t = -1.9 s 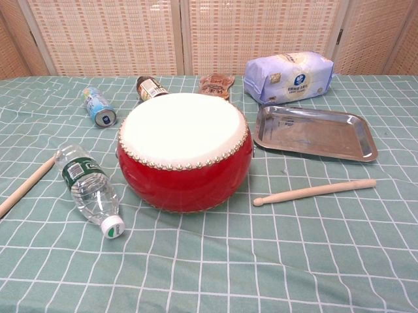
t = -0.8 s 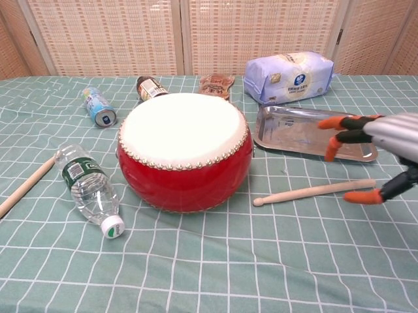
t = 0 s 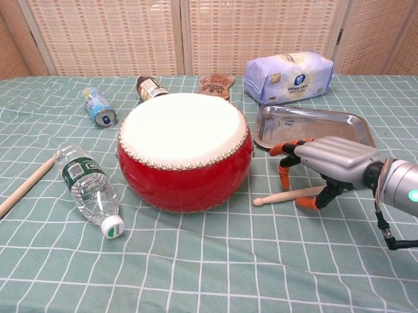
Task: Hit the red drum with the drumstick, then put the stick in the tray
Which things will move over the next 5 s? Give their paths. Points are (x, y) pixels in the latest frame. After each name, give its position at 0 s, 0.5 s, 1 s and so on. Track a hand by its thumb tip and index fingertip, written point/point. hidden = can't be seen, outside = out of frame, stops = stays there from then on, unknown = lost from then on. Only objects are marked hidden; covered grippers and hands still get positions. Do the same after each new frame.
wooden drumstick: (315, 191) (315, 192) (310, 170) (334, 137) (350, 118) (355, 120) (371, 125) (385, 136) (374, 132) (356, 129) (338, 131)
right robot hand: (297, 202)/(286, 188) (296, 203)/(288, 192) (295, 171)/(291, 158) (332, 129)/(325, 120) (355, 103)/(346, 97) (359, 106)/(345, 99) (359, 120)/(343, 111) (342, 139)/(334, 130) (322, 154)/(345, 153) (313, 158)/(349, 162) (310, 159)/(345, 164)

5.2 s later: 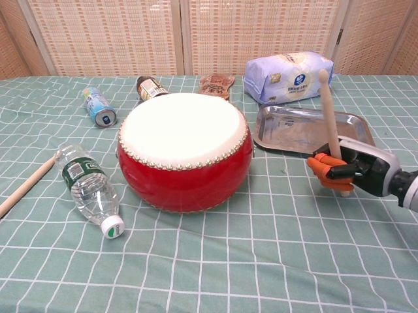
wooden drumstick: (332, 133) (315, 117) (289, 64) (257, 87) (245, 72) (253, 94) (244, 75) (251, 93) (243, 64) (248, 84) (284, 78)
right robot hand: (309, 161)/(344, 166) (307, 139)/(341, 137) (295, 82)/(320, 72) (268, 94)/(286, 88) (256, 85)/(273, 76) (268, 100)/(283, 95) (257, 86)/(274, 79) (266, 98)/(281, 93) (254, 80)/(274, 73) (261, 89)/(278, 84) (293, 90)/(312, 84)

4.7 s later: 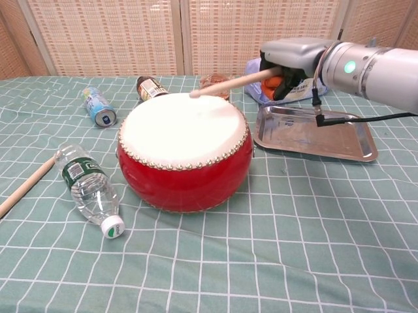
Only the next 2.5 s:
wooden drumstick: (249, 79) (308, 77) (321, 96) (311, 121) (306, 130) (306, 130)
right robot hand: (262, 86)/(280, 80) (314, 93)/(333, 86) (329, 112)/(345, 106) (317, 131)/(320, 104) (317, 122)/(312, 81) outside

